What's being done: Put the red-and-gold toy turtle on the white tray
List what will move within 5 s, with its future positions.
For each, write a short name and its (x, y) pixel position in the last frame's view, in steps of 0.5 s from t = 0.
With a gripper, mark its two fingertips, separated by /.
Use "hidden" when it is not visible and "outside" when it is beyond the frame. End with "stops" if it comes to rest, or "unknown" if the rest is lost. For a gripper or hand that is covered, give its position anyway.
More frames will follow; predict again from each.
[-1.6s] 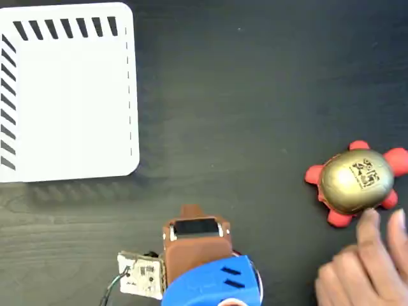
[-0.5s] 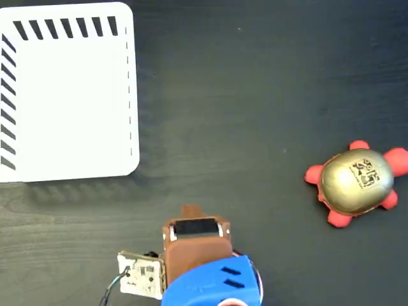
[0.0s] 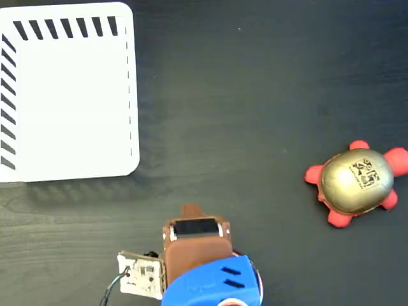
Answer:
robot gripper: (190, 206)/(193, 210) (200, 193)/(202, 198) (210, 180)/(212, 185) (234, 168)/(236, 175) (286, 158)/(289, 167) (334, 151)/(338, 164) (361, 159)/(368, 181) (346, 134)/(375, 199) (340, 130)/(374, 205) (339, 137)/(371, 208) (339, 144)/(369, 211)

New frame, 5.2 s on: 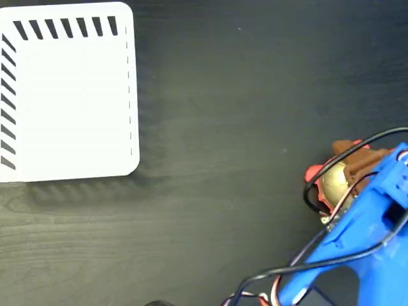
red-and-gold toy turtle: (357, 182) (359, 184) (361, 185) (364, 189) (321, 162) (256, 120) (190, 77) (119, 78) (66, 78) (66, 81) (67, 87)
robot gripper: (335, 147)/(367, 212) (339, 151)/(364, 212) (343, 155)/(362, 212) (347, 159)/(365, 215) (307, 134)/(322, 190) (245, 93)/(256, 150) (182, 52)/(190, 110) (109, 53)/(120, 113) (55, 55)/(69, 116) (54, 56)/(68, 119) (51, 54)/(67, 122)

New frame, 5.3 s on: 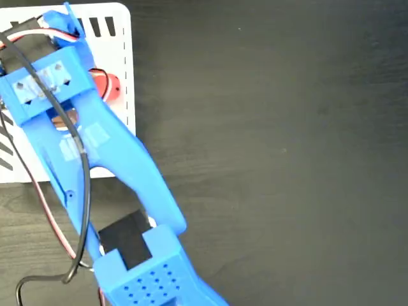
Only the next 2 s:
robot gripper: (49, 54)/(66, 124) (51, 31)/(69, 94) (99, 43)/(110, 83) (162, 115)/(167, 134) (186, 184)/(189, 189)

